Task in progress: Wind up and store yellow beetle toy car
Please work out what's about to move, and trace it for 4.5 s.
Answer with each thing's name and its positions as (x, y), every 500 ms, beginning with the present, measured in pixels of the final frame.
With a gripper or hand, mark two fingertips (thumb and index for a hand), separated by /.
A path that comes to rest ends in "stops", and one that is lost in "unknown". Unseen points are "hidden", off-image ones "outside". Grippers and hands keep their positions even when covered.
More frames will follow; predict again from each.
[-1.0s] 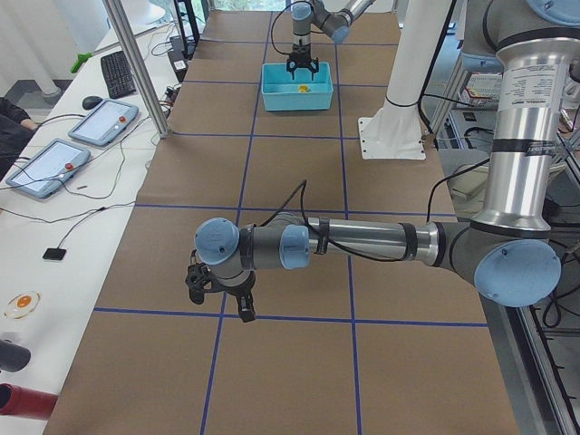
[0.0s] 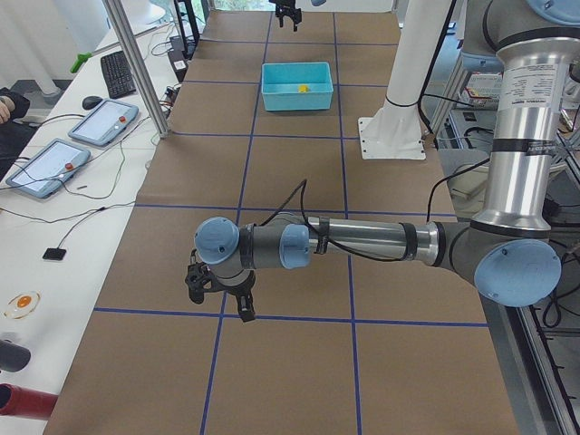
person's hand: (11, 104)/(8, 115) outside outside outside (7, 111)/(5, 121) (15, 115)/(14, 122) (28, 120)/(29, 125) (35, 123)/(38, 127) stops
robot's right gripper: (295, 33)/(282, 30) (296, 14)/(290, 7) (303, 5)/outside (294, 2)/outside (287, 11)/(292, 2) (285, 13)/(291, 4) (284, 14)/(289, 6) stops

